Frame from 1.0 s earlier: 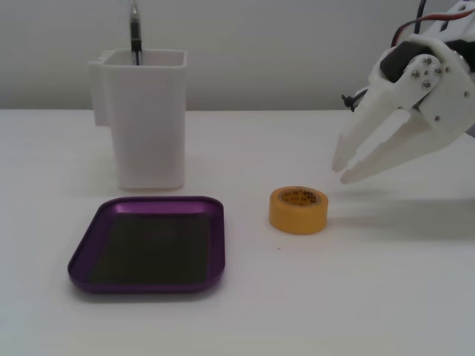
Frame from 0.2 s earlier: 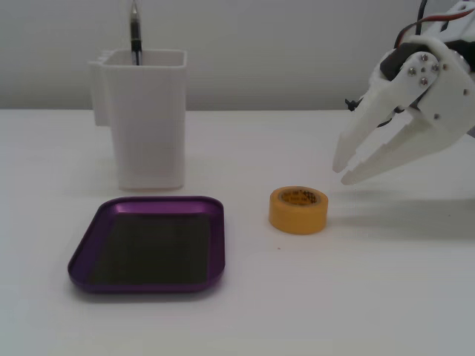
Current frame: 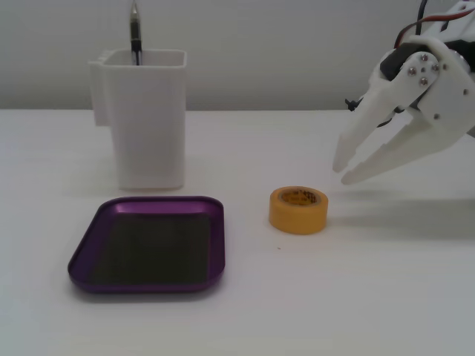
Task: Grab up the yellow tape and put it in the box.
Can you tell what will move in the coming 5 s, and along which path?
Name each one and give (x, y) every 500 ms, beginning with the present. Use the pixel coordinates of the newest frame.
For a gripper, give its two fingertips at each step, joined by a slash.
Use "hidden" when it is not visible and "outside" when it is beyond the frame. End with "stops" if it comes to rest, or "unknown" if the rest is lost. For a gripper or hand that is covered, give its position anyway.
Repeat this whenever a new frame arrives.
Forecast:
yellow tape roll: (298, 210) (298, 210) (298, 210) (298, 210) (298, 210) (298, 210) (298, 210) (298, 210) (305, 193) (291, 170) (200, 143)
white robot gripper: (336, 171)/(344, 182) (336, 171)/(344, 182) (336, 171)/(344, 182) (335, 144)/(343, 156) (327, 154)/(357, 165) (318, 187)/(378, 196) (300, 193)/(356, 200) (297, 195)/(353, 201) (310, 186)/(346, 197) (301, 170)/(320, 187) (212, 145)/(228, 172)

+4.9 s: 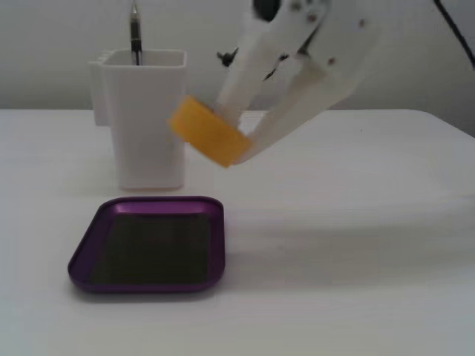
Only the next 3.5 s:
yellow tape roll: (210, 131) (162, 192) (147, 219) stops
white robot gripper: (221, 133)/(237, 162) (174, 193)/(194, 211) (161, 200)/(210, 216) outside outside (333, 170)/(363, 194) (348, 186)/(364, 200) (358, 191)/(364, 200)

